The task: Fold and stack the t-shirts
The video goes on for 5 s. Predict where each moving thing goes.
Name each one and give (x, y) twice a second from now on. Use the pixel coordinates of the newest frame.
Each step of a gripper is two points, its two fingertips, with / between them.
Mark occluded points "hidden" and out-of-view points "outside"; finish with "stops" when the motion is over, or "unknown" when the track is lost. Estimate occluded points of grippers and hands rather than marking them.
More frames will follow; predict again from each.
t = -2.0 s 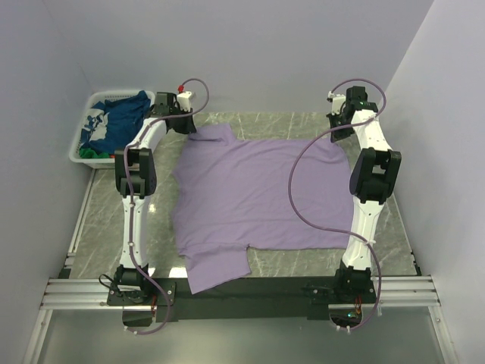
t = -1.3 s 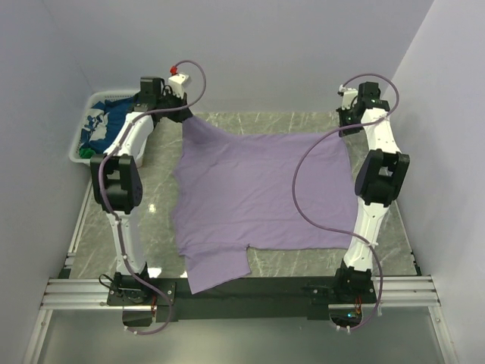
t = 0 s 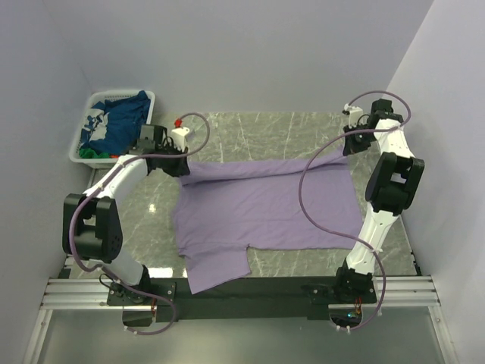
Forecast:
robot's left gripper: (189, 172)/(189, 172) (190, 190)/(190, 190) (187, 195)/(190, 197) (188, 175)/(196, 183) (189, 178)/(198, 186) (189, 179)/(198, 186) (188, 185)/(197, 192) (187, 189)/(194, 196) (189, 190)/(197, 197) (197, 176)/(204, 182) (210, 172)/(217, 177)
robot's right gripper: (344, 154)/(344, 154) (344, 162)/(344, 162) (344, 176)/(351, 172) (345, 154)/(352, 149) (338, 168)/(341, 166) (344, 178)/(344, 178) (349, 182)/(349, 182) (351, 175)/(354, 172) (350, 174)/(353, 172) (346, 171)/(348, 170) (342, 169)/(344, 168)

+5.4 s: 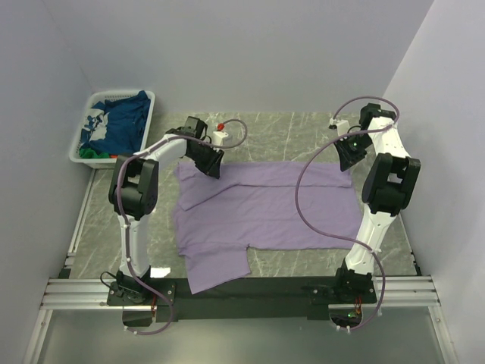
robot's left gripper: (216, 175)/(220, 177) (219, 179)/(219, 179) (228, 200)/(229, 202) (214, 196)/(218, 202) (207, 204)/(210, 207) (185, 176)/(195, 182) (171, 164)/(185, 168) (173, 172)/(185, 175) (181, 173)/(181, 173) (174, 163)/(184, 164) (171, 162)/(186, 167)
robot's right gripper: (342, 170)/(344, 169) (342, 170)/(343, 169) (341, 170)/(343, 169) (341, 167)/(343, 166) (338, 169)/(340, 169) (341, 161)/(345, 160) (342, 167)/(348, 166) (346, 170)/(346, 170) (347, 163)/(347, 163) (348, 150)/(354, 149) (343, 166)/(351, 167)

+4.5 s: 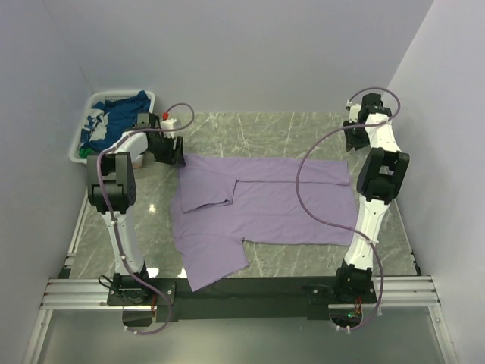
robot's left gripper: (173, 163)/(185, 164) (173, 165)/(187, 170) (190, 193)/(200, 201) (218, 192)/(224, 203) (229, 198)/(230, 200) (226, 197)/(226, 197) (221, 202)/(224, 208) (179, 154)/(187, 158) (179, 159)/(187, 161) (180, 157)/(185, 158) (173, 159)/(173, 159)
robot's right gripper: (347, 150)/(354, 149) (343, 168)/(350, 169) (340, 179)/(345, 180) (342, 181)/(342, 181) (343, 178)/(343, 178) (347, 172)/(347, 172) (346, 181)/(352, 182) (347, 161)/(352, 161) (340, 161)/(344, 161) (342, 162)/(342, 162) (343, 159)/(343, 159)

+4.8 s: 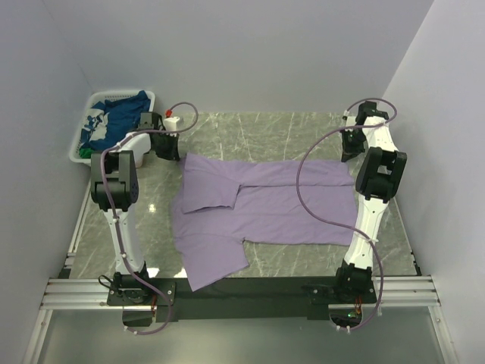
purple t-shirt: (257, 209) (260, 205) (261, 204) (261, 204) (261, 204) (261, 204) (261, 204) (261, 204) (257, 196) (255, 190) (255, 190)
robot's left gripper: (179, 159)/(179, 159) (167, 155)/(172, 156) (182, 164)/(191, 169) (202, 196)/(210, 205) (205, 205)/(205, 205) (205, 208)/(206, 208) (185, 163)/(193, 168) (190, 169)/(196, 170) (178, 152)/(186, 153) (168, 135)/(185, 142) (166, 200)/(176, 213)
robot's right gripper: (342, 161)/(342, 161) (343, 149)/(344, 149) (341, 151)/(347, 150) (336, 166)/(338, 165) (336, 167)/(337, 167) (337, 166)/(339, 166) (338, 162)/(339, 162) (338, 163)/(338, 163) (337, 153)/(337, 153) (332, 141)/(351, 135) (336, 205)/(345, 197)

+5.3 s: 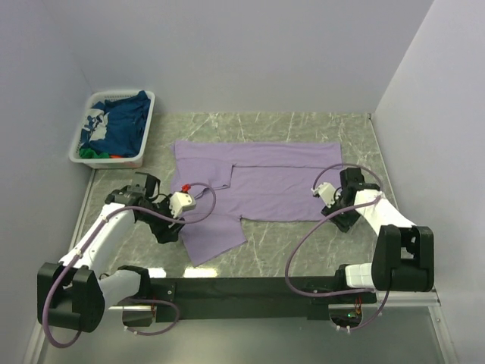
purple t-shirt: (255, 190) (255, 190) (255, 190) (255, 190) (255, 190) (254, 190) (252, 192) (250, 192) (250, 184) (251, 178) (251, 178)
robot's left gripper: (171, 224)/(178, 239) (171, 220)/(178, 234) (166, 206)/(175, 218) (166, 206)/(175, 218) (169, 206)/(174, 216) (176, 213)/(180, 223) (174, 222)/(174, 222) (170, 215)/(170, 215) (172, 188)/(172, 188) (171, 180)/(172, 181) (161, 171)/(168, 176)
robot's right gripper: (342, 230)/(348, 222) (344, 220)/(349, 213) (343, 223)/(349, 213) (343, 225)/(348, 216) (348, 221)/(348, 221) (348, 219)/(348, 219) (350, 218)/(350, 218) (351, 202)/(351, 202) (349, 180)/(349, 180) (340, 175)/(340, 175) (342, 171)/(349, 165)

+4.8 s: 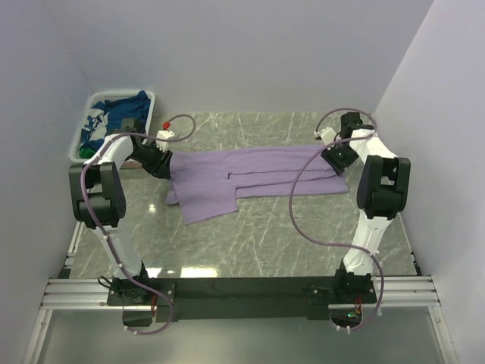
purple t-shirt: (251, 178) (251, 178) (250, 183) (249, 196) (249, 196) (249, 196) (249, 196) (249, 196) (249, 196) (251, 195) (254, 192)
robot's left gripper: (165, 172)/(171, 177) (163, 190)/(170, 194) (170, 204)/(170, 204) (164, 223)/(166, 224) (177, 211)/(180, 223) (195, 231)/(197, 242) (197, 231)/(197, 232) (197, 235)/(198, 250) (201, 237)/(201, 239) (202, 223)/(202, 223) (195, 169)/(195, 169)
robot's right gripper: (338, 174)/(346, 166) (336, 181)/(345, 177) (338, 189)/(339, 189) (342, 204)/(342, 204) (341, 194)/(352, 191) (340, 193)/(348, 192) (340, 192)/(347, 191) (341, 191)/(348, 190) (342, 191)/(348, 190) (342, 191)/(348, 190) (340, 186)/(350, 184)

